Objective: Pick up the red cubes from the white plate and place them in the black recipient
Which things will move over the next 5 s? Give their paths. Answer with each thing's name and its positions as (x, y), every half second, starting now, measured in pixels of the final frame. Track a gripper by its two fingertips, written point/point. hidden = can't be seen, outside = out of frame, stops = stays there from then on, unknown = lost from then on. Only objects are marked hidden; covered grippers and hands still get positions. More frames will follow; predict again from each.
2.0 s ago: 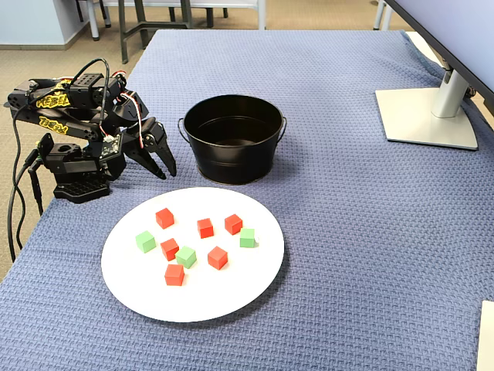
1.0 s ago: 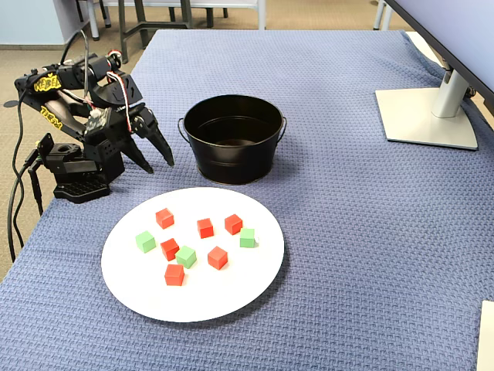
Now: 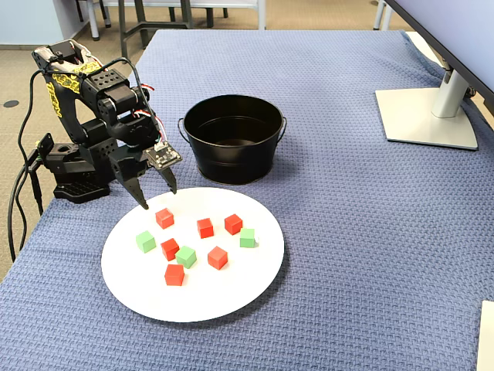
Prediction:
red cube: (164, 218) (164, 214) (164, 210) (164, 206) (202, 150) (241, 144) (246, 144) stops
gripper: (152, 211)/(168, 202) (153, 224)/(168, 216) (157, 232)/(165, 228) (161, 215)/(164, 214) (206, 132)/(208, 130) (233, 111)/(253, 93) (193, 162)/(216, 153) (185, 217)/(209, 211) (186, 233)/(206, 228) (199, 233)/(216, 227) (204, 233)/(216, 229)

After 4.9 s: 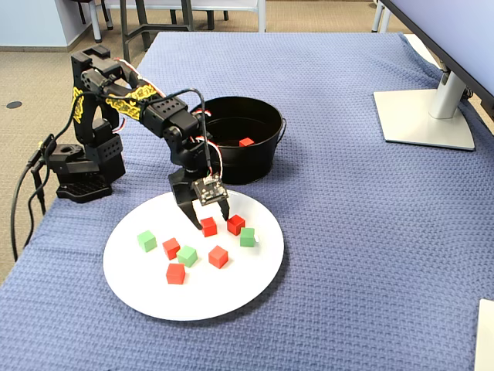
red cube: (208, 226) (203, 225) (206, 148) (229, 104) (229, 141) stops
gripper: (205, 233)/(218, 228) (202, 231)/(204, 230) (206, 151)/(209, 150) (228, 106)/(234, 103) (229, 139)/(250, 127) (182, 188)/(204, 180) (154, 227)/(173, 215) (158, 246)/(180, 233) (162, 255)/(184, 242) (167, 264)/(185, 253) (165, 263)/(174, 257)

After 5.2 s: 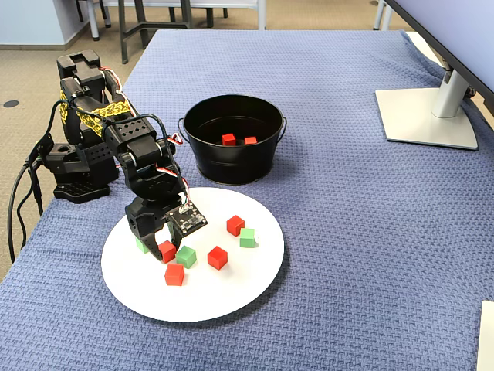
red cube: (167, 251) (198, 185) (225, 133) (230, 140) (234, 145) hidden (234, 145) (234, 145) (234, 145) hidden hidden
red cube: (235, 226) (235, 226) (235, 226) (235, 226) (235, 226) (235, 226) (235, 226) (235, 226) (235, 226) (235, 217) (235, 207)
gripper: (164, 262)/(167, 260) (189, 210)/(192, 209) (228, 131)/(230, 129) (229, 111)/(240, 99) (230, 142)/(251, 129) (232, 195)/(247, 186) (237, 213)/(249, 202) (230, 217)/(242, 206) (228, 229)/(240, 218) (229, 238)/(241, 226) (234, 232)/(236, 230)

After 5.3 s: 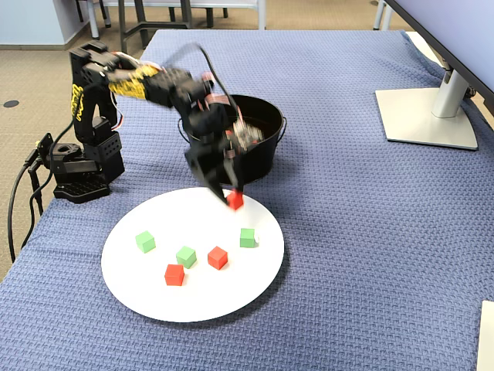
red cube: (174, 274) (174, 274) (174, 274) (174, 274) (174, 274) (174, 274) (174, 274) (175, 275) (175, 254) (196, 191) (232, 110)
gripper: (233, 204)/(235, 202) (245, 115)/(247, 113) (240, 95)/(252, 77) (203, 178)/(227, 169) (176, 234)/(199, 238) (149, 263)/(174, 265) (159, 272)/(183, 275) (172, 281)/(192, 282) (173, 276)/(176, 277) (203, 170)/(206, 169) (232, 114)/(235, 112)

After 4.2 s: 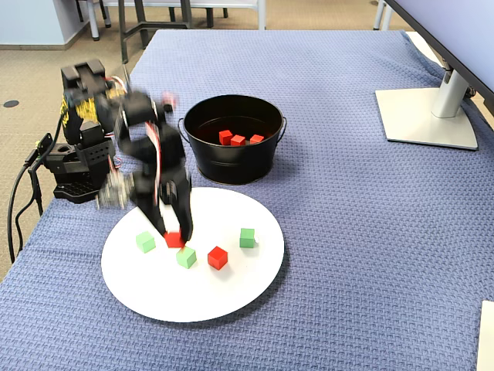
red cube: (174, 240) (211, 158) (237, 120) (249, 146) stops
red cube: (218, 257) (218, 257) (218, 257) (218, 257) (218, 257) (218, 257) (218, 257) (217, 248) (215, 233) (233, 150) (234, 114)
gripper: (172, 248)/(175, 248) (228, 133)/(230, 132) (234, 114)/(255, 101) (204, 207)/(232, 203) (205, 254)/(229, 259) (208, 252)/(229, 259) (213, 256)/(233, 263) (215, 258)/(221, 260) (214, 236)/(216, 236) (232, 138)/(235, 137) (226, 99)/(239, 90)

